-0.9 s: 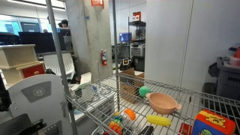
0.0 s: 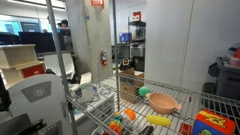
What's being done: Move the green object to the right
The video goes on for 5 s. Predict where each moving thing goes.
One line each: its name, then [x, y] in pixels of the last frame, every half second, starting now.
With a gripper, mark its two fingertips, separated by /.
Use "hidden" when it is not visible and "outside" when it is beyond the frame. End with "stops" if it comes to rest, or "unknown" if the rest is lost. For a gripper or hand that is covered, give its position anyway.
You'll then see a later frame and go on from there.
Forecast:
gripper: outside outside [104, 20]/[84, 28] [120, 77]/[108, 69] [129, 101]/[123, 88] [139, 108]/[137, 94] [145, 103]/[145, 90] [146, 96]/[145, 84] [148, 90]/[146, 79] [146, 91]/[145, 82] [144, 91]/[143, 84]

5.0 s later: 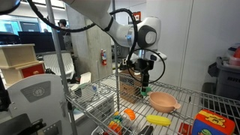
green rounded toy: [146, 92] [146, 92] [146, 92] [147, 92] [158, 85] [185, 86] [200, 95] [208, 106] [217, 117] stops
gripper: [144, 91]/[143, 84] [143, 94]/[142, 86] [146, 92]/[145, 85] [148, 93]/[148, 90] [157, 86]/[156, 84] [184, 84]/[184, 81] [212, 95]/[211, 92] [224, 112]/[223, 108] [219, 122]/[217, 117] [219, 127]/[215, 111] [222, 123]/[215, 105]

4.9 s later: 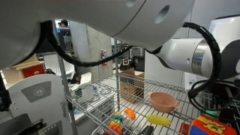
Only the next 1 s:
gripper: [221, 125]/[215, 106] [225, 110]/[217, 93] [213, 102]/[205, 87]

